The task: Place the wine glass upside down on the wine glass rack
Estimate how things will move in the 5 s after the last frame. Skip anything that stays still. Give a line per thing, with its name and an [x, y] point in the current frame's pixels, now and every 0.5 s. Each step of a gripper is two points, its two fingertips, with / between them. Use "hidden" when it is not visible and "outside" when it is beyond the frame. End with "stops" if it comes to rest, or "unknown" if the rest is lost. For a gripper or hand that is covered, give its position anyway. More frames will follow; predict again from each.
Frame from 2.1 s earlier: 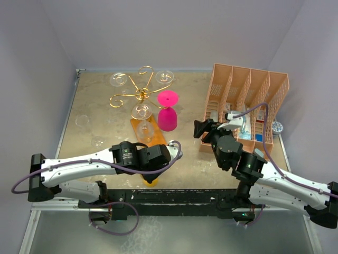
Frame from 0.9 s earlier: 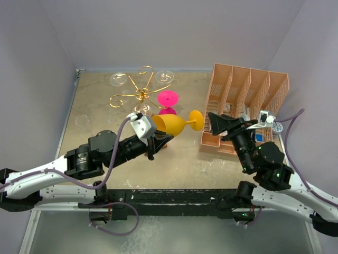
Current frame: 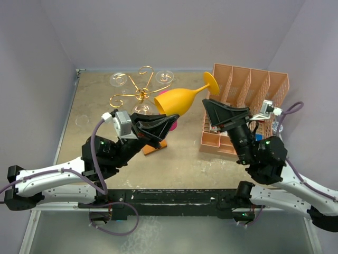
yellow plastic wine glass: [184, 98] [186, 100] [187, 103] [187, 105] [191, 110] [200, 118] [197, 127] [193, 133] [188, 136] [186, 134] [175, 121]
robot's left gripper: [177, 113]/[178, 114] [176, 116]/[177, 116] [179, 119]/[179, 120] [179, 121]/[181, 124] [167, 121]/[173, 125] [156, 120]/[162, 124] [181, 120]/[186, 121] [181, 119]/[184, 117] [181, 120]/[183, 118] [182, 120]/[182, 119] [168, 105]/[168, 105]
robot's right gripper: [203, 99]/[208, 98] [199, 92]/[198, 94] [201, 90]/[199, 91] [201, 90]/[201, 90] [200, 96]/[200, 96] [205, 105]/[205, 105] [196, 119]/[196, 119] [190, 124]/[190, 124] [185, 127]/[185, 127] [182, 128]/[182, 128] [182, 135]/[190, 119]

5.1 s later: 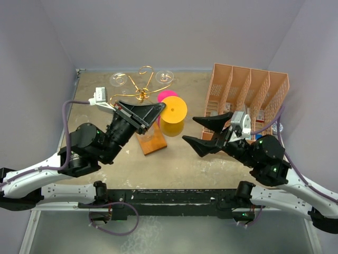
yellow plastic wine glass: [172, 117] [148, 107] [120, 105] [113, 115] [121, 118] [124, 116] [128, 108] [125, 104] [117, 103] [114, 106] [115, 112]
robot's left gripper: [164, 103]/[164, 103] [136, 92]/[136, 92] [102, 89]/[102, 89] [100, 102]/[100, 102] [115, 105]/[115, 105] [117, 103]/[117, 103] [120, 94]/[120, 93] [117, 88]/[117, 87] [107, 88]/[107, 88] [102, 91]/[102, 91] [108, 96]/[108, 96]
robot's right gripper: [183, 135]/[192, 118] [191, 132]/[201, 116] [193, 130]/[203, 115] [193, 128]/[203, 115] [193, 129]/[203, 115] [194, 128]/[203, 115] [198, 128]/[207, 115] [198, 128]/[207, 116] [198, 129]/[207, 116] [196, 130]/[204, 116] [195, 129]/[203, 116]

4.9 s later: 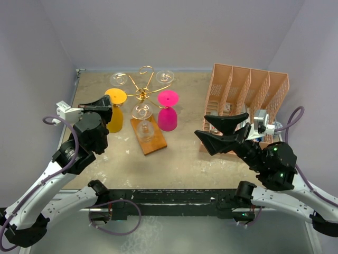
yellow plastic wine glass: [114, 112] [119, 116] [122, 115] stops
clear champagne flute: hidden hidden hidden hidden hidden [89, 130] [89, 130] [89, 130] [89, 130] [87, 131] [66, 110]
robot's left gripper: [107, 95]/[107, 95] [114, 102]/[114, 101] [104, 111]/[109, 101] [77, 115]/[87, 108] [73, 113]/[83, 106] [70, 117]/[77, 111] [75, 118]/[81, 113] [78, 114]/[83, 109] [86, 120]/[90, 118] [84, 121]/[86, 120] [66, 104]/[68, 103]
robot's right gripper: [195, 129]/[203, 116] [193, 130]/[201, 116] [193, 130]/[201, 117] [194, 131]/[202, 118] [196, 131]/[203, 119] [190, 132]/[198, 120] [184, 132]/[192, 120] [184, 133]/[192, 121] [185, 133]/[192, 121] [179, 133]/[187, 121] [173, 126]/[181, 116]

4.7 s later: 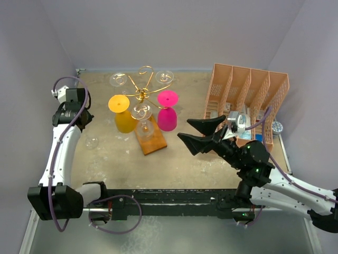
clear champagne flute: [86, 131] [56, 99] [49, 69] [86, 59] [106, 56] [112, 56] [116, 58] [119, 59] [120, 59] [161, 54] [190, 59]
robot's left gripper: [83, 122]/[84, 121] [52, 93]/[53, 91] [34, 70]/[35, 68] [73, 58]/[73, 57] [82, 57]/[82, 56] [91, 58]/[91, 58] [94, 59]/[94, 58] [96, 62]/[96, 61] [96, 69]/[96, 65] [92, 73]/[95, 70] [95, 59]/[95, 57]
robot's right gripper: [179, 133]/[187, 120] [164, 119]/[173, 110] [151, 89]/[161, 85] [119, 66]/[127, 68] [116, 52]/[119, 57] [121, 47]/[121, 51] [123, 47]/[123, 48] [128, 45]/[128, 47] [130, 44]/[130, 44] [171, 42]/[171, 42] [195, 51]/[195, 51]

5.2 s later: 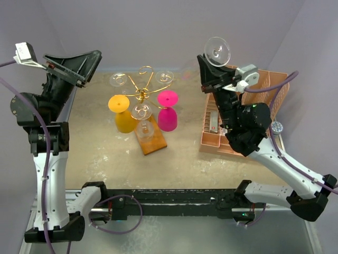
clear champagne flute: [202, 62] [195, 77] [190, 85] [189, 89] [191, 82] [198, 61] [178, 47] [153, 54] [136, 62] [138, 69] [139, 74]
robot's left gripper: [99, 55]/[98, 51] [144, 66]/[143, 61] [182, 79]/[184, 75] [184, 79]/[184, 78] [185, 73]/[185, 73] [193, 51]/[193, 51] [175, 35]/[175, 35] [141, 34]/[141, 34] [131, 50]/[131, 49] [134, 59]/[134, 58] [133, 62]/[133, 62]
robot's right gripper: [203, 53]/[203, 53] [196, 69]/[196, 69] [192, 77]/[192, 77] [189, 81]/[189, 81] [192, 85]/[200, 78] [207, 97]/[224, 85] [208, 107]/[224, 92] [211, 110]/[227, 96] [212, 112]/[228, 98] [208, 114]/[223, 100] [207, 114]/[221, 100]

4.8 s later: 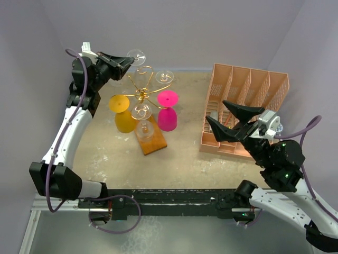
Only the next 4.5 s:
clear champagne flute: [138, 71] [139, 78] [145, 80] [147, 77] [146, 76] [143, 80] stops
robot's left gripper: [133, 59]/[133, 59] [134, 67]/[134, 67] [141, 70]/[141, 70] [148, 69]/[148, 69] [144, 63]/[145, 63] [138, 68]/[138, 68] [137, 71]/[137, 70] [130, 70]/[133, 67] [111, 79]/[118, 75] [79, 122]/[91, 116]
robot's right gripper: [207, 114]/[221, 100] [207, 114]/[221, 100] [207, 115]/[221, 101] [212, 116]/[226, 102] [216, 117]/[231, 105] [216, 117]/[231, 105] [213, 117]/[227, 104] [213, 117]/[228, 104] [217, 113]/[232, 106] [226, 116]/[243, 114]

